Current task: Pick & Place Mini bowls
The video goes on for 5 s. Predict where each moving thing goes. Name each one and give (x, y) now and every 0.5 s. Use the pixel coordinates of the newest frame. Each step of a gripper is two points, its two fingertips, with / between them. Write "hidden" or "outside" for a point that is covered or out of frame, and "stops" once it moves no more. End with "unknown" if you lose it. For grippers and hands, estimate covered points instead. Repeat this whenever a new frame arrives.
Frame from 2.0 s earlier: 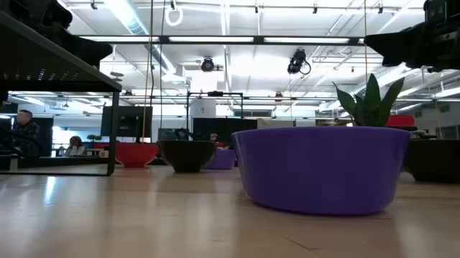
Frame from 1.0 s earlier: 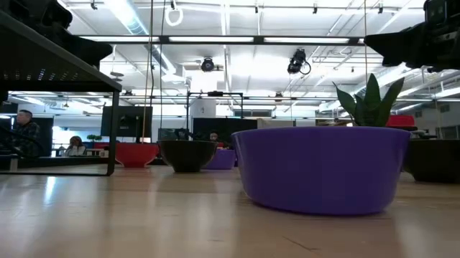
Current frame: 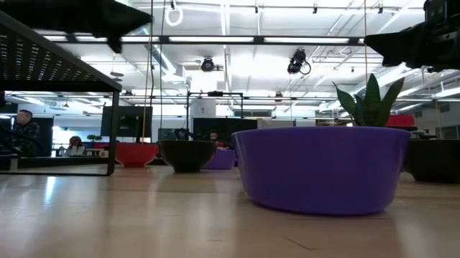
purple mini bowl: (216, 159) (216, 159) (216, 159) (214, 159) (217, 159) (216, 138) (178, 23) (32, 6) hidden hidden hidden
robot's left gripper: (159, 24)/(159, 23) (214, 97)/(217, 95) (225, 147)/(233, 147) (223, 155)/(229, 156) (230, 152)/(232, 153) (232, 124)/(233, 124) outside outside outside outside outside

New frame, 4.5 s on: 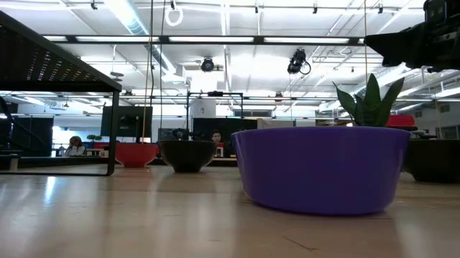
black mini bowl: hidden hidden hidden hidden hidden hidden hidden hidden (264, 157) (277, 76) hidden
robot's left gripper: outside outside outside outside outside (265, 124)/(260, 124) (263, 139)/(261, 141) (263, 141)/(258, 145) (262, 145)/(259, 148) (283, 70)/(283, 70) outside

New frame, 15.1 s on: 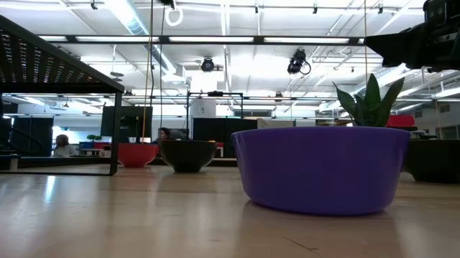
black mini bowl: (188, 156) (188, 156) (188, 156) (188, 156) (188, 156) (195, 150) (203, 129) hidden hidden hidden hidden
robot's left gripper: (177, 10)/(177, 9) (202, 106)/(202, 106) (201, 137)/(202, 140) (201, 138)/(202, 142) (199, 147)/(201, 152) (202, 147)/(203, 147) (218, 91)/(218, 92) outside outside outside outside

